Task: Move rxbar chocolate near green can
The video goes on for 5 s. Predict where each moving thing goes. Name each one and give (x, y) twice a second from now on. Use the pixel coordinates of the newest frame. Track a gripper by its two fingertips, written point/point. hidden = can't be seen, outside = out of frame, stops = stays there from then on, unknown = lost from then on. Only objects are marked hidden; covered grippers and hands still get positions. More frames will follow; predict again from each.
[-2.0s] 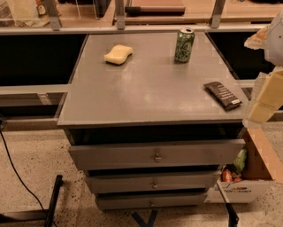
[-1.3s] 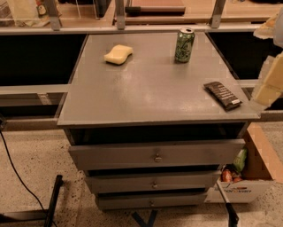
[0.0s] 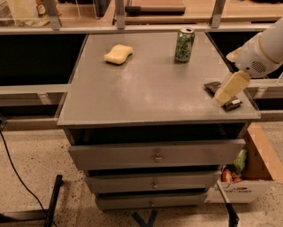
robot gripper with yellow fingers: (216, 103)/(227, 57) (206, 107)/(220, 64) (207, 105)/(221, 63) (213, 103)/(232, 64) (216, 104)/(237, 67) (218, 106)/(239, 70) (221, 107)/(241, 73) (220, 108)/(239, 75) (220, 109)/(238, 78) (218, 108)/(232, 83) (216, 105)/(226, 89)

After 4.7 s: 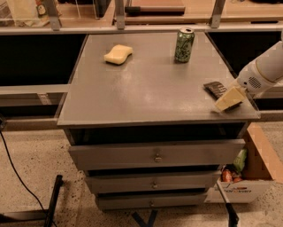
dark rxbar chocolate bar: (222, 96) (219, 95) (219, 95) (219, 93) (219, 89) (217, 83) (216, 77) (214, 71) (211, 68) (205, 67) (203, 66)
robot gripper with yellow fingers: (217, 108)/(229, 85) (216, 104)/(224, 91) (216, 102)/(222, 94) (217, 101)/(223, 92) (218, 96)/(223, 86) (216, 90)/(221, 80) (215, 83)/(220, 74) (213, 78)/(218, 68) (210, 74)/(214, 65) (204, 72)/(208, 64) (203, 71)/(207, 63)

